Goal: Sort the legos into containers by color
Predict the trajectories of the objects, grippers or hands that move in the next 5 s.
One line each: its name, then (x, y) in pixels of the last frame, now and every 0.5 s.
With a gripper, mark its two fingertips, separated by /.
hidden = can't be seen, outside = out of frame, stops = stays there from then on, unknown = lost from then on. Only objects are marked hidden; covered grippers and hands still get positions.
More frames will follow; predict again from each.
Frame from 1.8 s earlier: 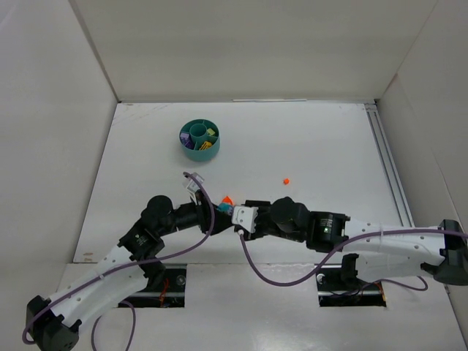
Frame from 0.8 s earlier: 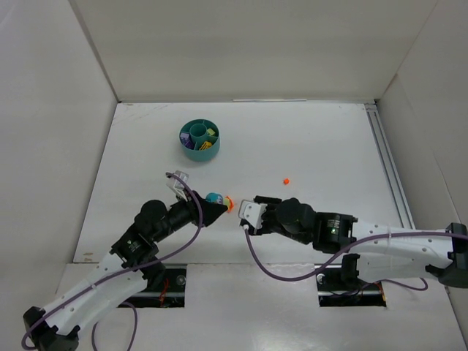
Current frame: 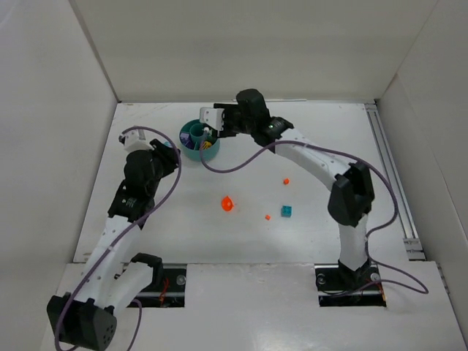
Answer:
teal rounded printed lego: (168, 146) (170, 139) (172, 138) (175, 139) (190, 145) (202, 157) stops
light green lego brick: hidden (180, 140) (182, 139) (185, 140) (202, 148) (214, 161) (213, 164) stops
robot's left gripper: (170, 153)/(177, 150) (174, 145)/(180, 143) (176, 143)/(182, 141) (178, 144)/(184, 142) (197, 149)/(202, 151) (212, 161)/(213, 166) stops
robot's right gripper: (216, 126)/(217, 111) (215, 125)/(215, 112) (212, 128)/(211, 115) (211, 134)/(210, 113) (223, 137)/(220, 113) (225, 176)/(222, 151) (214, 172)/(216, 148) (210, 175)/(212, 151) (207, 175)/(208, 158) stops

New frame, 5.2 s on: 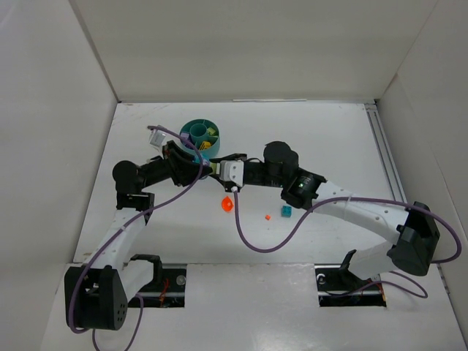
teal rounded printed lego: (201, 160) (201, 159) (197, 151) (183, 147) (173, 144) (175, 142) (178, 137) (179, 124) (197, 116) (197, 116) hidden
light green lego brick: (214, 167) (219, 168) (238, 155) hidden hidden (210, 128) stops
robot's left gripper: (210, 162)/(212, 167) (208, 163)/(210, 167) (203, 154)/(206, 156) (177, 148)/(183, 145) (173, 148)/(179, 145) (174, 148)/(180, 145) (178, 145)/(184, 143) (180, 128)/(186, 126) (196, 118)/(202, 117) stops
robot's right gripper: (208, 173)/(208, 161) (216, 172)/(217, 160) (236, 161)/(238, 149) (212, 129)/(212, 119) (213, 128)/(213, 119) (211, 127)/(211, 118) (210, 129)/(210, 116) (221, 126)/(222, 113) (250, 126)/(253, 113) (255, 132)/(259, 120) (257, 132)/(261, 120)

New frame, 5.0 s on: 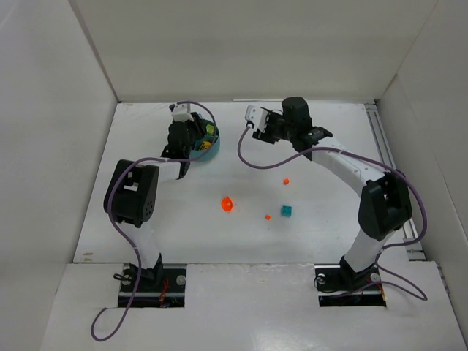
teal square lego brick: (286, 211) (286, 211) (286, 211) hidden hidden hidden hidden hidden (193, 126) (195, 126) hidden
robot's left gripper: (196, 120)/(203, 119) (193, 119)/(206, 118) (190, 108)/(214, 107) (205, 154)/(228, 152) (204, 175)/(227, 172) (201, 175)/(225, 170) (189, 182)/(212, 172) (160, 178)/(177, 159) (163, 179)/(179, 160) (165, 178)/(181, 160) (166, 180)/(182, 162)
robot's right gripper: (257, 132)/(261, 120) (258, 133)/(262, 121) (265, 150)/(276, 126) (280, 213)/(299, 199) (279, 217)/(294, 212) (281, 212)/(290, 210) (264, 187)/(272, 182) (214, 140)/(218, 131) (193, 125)/(196, 117) (193, 126)/(196, 118) (193, 136)/(199, 118)

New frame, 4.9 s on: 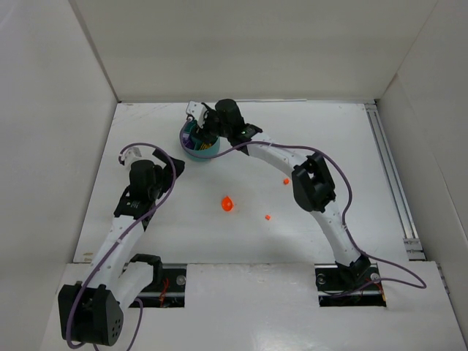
large round orange lego: (227, 203) (227, 203) (227, 203) (227, 203) (227, 203) (230, 201) hidden hidden (192, 121) (190, 126) (189, 130)
robot's left gripper: (166, 180)/(182, 162) (179, 183)/(198, 169) (213, 198)/(232, 193) (225, 202)/(235, 199) (228, 203)/(234, 201) (231, 197)/(233, 197) (198, 129)/(200, 128) (188, 113)/(189, 112) (191, 115)/(192, 115) (190, 121)/(195, 118) (187, 121)/(195, 116)
robot's right gripper: (193, 135)/(199, 119) (233, 119)/(248, 98) (303, 159)/(327, 145) (320, 174)/(346, 163) (323, 177)/(349, 167) (324, 178)/(350, 168) (327, 177)/(354, 167) (329, 170)/(355, 161) (333, 169)/(359, 160) stops

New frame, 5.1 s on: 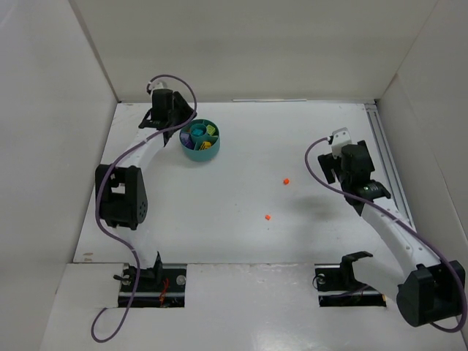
robot's left gripper: (186, 120)/(195, 113) (238, 143)/(254, 144) (277, 175)/(290, 180) (282, 174)/(292, 178) (282, 179)/(289, 181) (285, 181)/(288, 182) (266, 167)/(269, 168) (198, 116)/(201, 115) (186, 120)/(189, 119) (185, 121)/(193, 118) (195, 129)/(219, 125)
robot's right gripper: (334, 167)/(360, 159) (338, 175)/(366, 168) (351, 182)/(380, 180) (349, 184)/(378, 181) (349, 185)/(378, 182) (349, 184)/(377, 181) (349, 184)/(377, 181) (344, 183)/(371, 177) (336, 178)/(362, 172) (336, 178)/(362, 171) (332, 179)/(357, 172)

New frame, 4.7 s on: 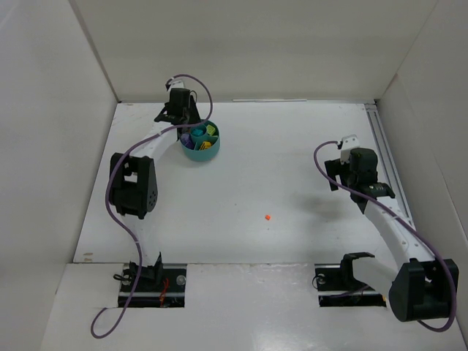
robot's left gripper: (184, 122)/(195, 118) (232, 158)/(257, 161) (259, 215)/(278, 227) (262, 216)/(276, 224) (267, 215)/(273, 219) (269, 217)/(272, 219) (223, 146)/(227, 145) (190, 107)/(194, 106) (190, 118)/(193, 117) (185, 121)/(198, 119) (169, 131)/(195, 123)
robot's right gripper: (336, 178)/(362, 171) (330, 182)/(354, 174) (333, 177)/(359, 169) (331, 181)/(357, 172) (331, 181)/(356, 172) (331, 181)/(356, 172) (332, 181)/(357, 172) (331, 178)/(356, 169) (330, 177)/(354, 167) (330, 175)/(354, 166) (332, 171)/(357, 161)

